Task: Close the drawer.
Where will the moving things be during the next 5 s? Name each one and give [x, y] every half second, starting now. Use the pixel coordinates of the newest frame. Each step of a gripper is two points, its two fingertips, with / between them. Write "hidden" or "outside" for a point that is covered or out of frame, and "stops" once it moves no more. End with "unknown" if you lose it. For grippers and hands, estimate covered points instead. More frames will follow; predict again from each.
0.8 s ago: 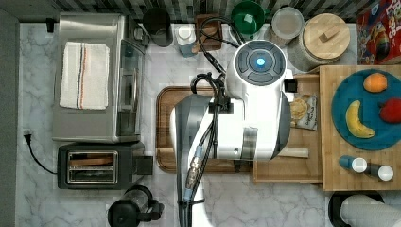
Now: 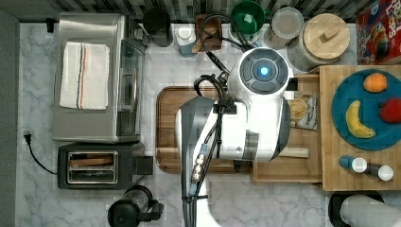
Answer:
wooden drawer with black handle: [286, 129] [286, 129] [286, 129] [286, 129] [286, 129] [286, 129] [292, 129] [303, 129] [320, 129] [336, 128] [347, 128]
gripper: [246, 100]/[236, 91] [241, 118]/[215, 105] [219, 129]/[206, 127] [213, 127]/[208, 127] [216, 121]/[211, 122] [222, 119]/[218, 120] [239, 123]/[234, 124] [253, 120]/[248, 121] [269, 121]/[264, 122] [296, 123]/[291, 124] [305, 121]/[300, 122]

